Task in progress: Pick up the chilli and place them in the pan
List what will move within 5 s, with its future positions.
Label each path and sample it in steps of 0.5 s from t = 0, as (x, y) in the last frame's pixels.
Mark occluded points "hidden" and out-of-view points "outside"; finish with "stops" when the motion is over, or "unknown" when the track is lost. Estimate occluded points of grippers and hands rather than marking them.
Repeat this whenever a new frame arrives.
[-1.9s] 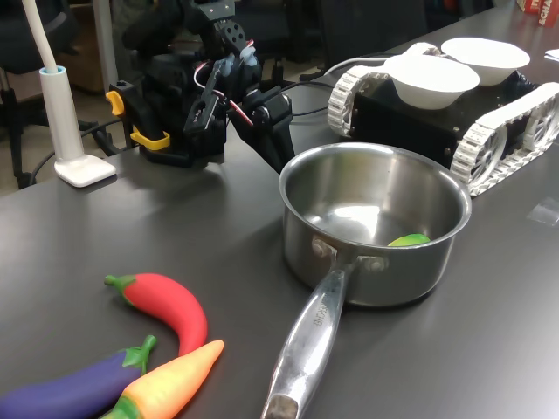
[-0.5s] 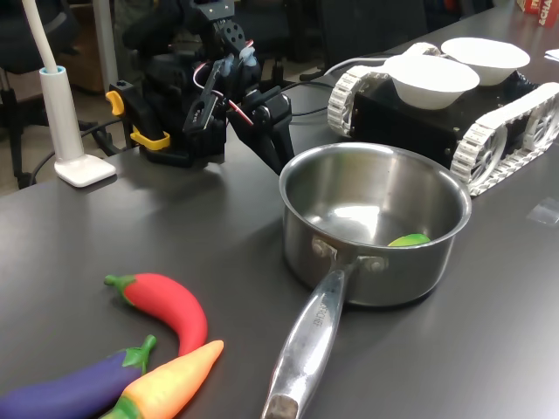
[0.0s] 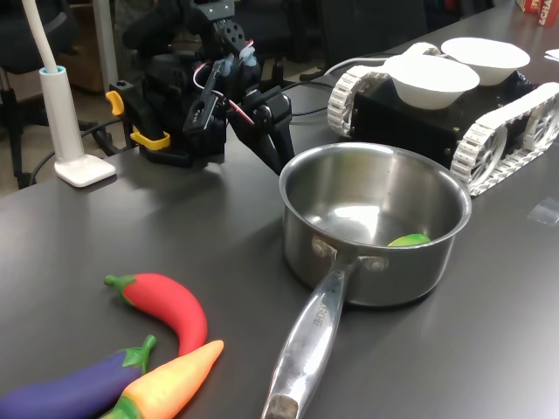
robot's right gripper: (292, 169) (297, 148) (306, 128) (313, 77) (311, 29) (290, 28) (253, 53) (213, 87) (190, 118) (174, 156) (164, 178)

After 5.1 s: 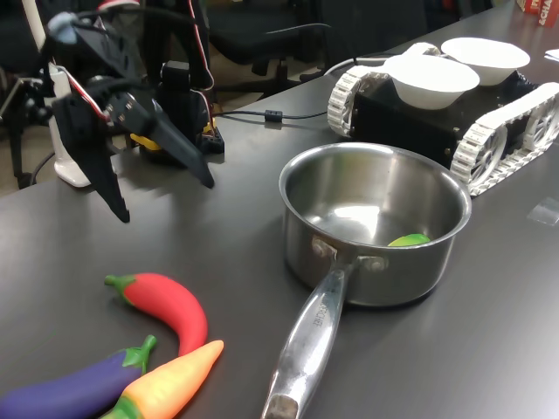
red toy chilli: (167, 306) (167, 306) (167, 306) (167, 306) (165, 308) (162, 311) (161, 291) (180, 235) (194, 174) (220, 116) (273, 70)
purple toy eggplant: (73, 389) (73, 389) (73, 389) (73, 389) (71, 390) (67, 390) (61, 387) stops
robot's right gripper: (168, 186) (164, 225) (156, 258) (161, 280) (161, 304) (145, 309) (168, 290) (200, 226) (207, 160) (243, 96) (294, 28)

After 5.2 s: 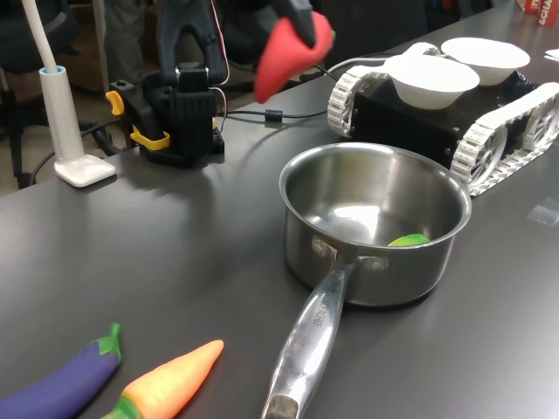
red toy chilli: (293, 51) (349, 58) (364, 111) (373, 153) (372, 185) (371, 199) (366, 232) (368, 237) stops
robot's right gripper: (320, 15) (370, 23) (386, 91) (394, 134) (388, 177) (391, 176) (395, 153) (399, 122) (378, 93) (357, 55) (343, 54)

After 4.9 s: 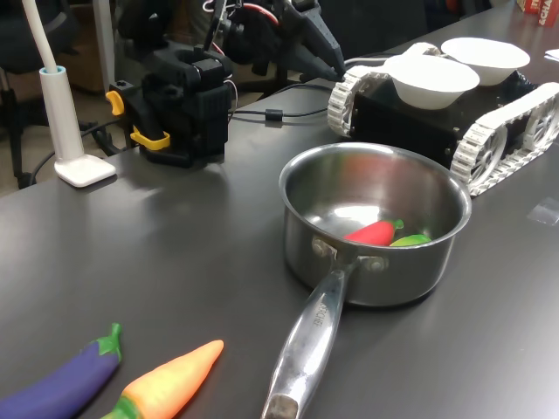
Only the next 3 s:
robot's right gripper: (345, 54) (333, 73) (320, 105) (306, 149) (300, 168) stops

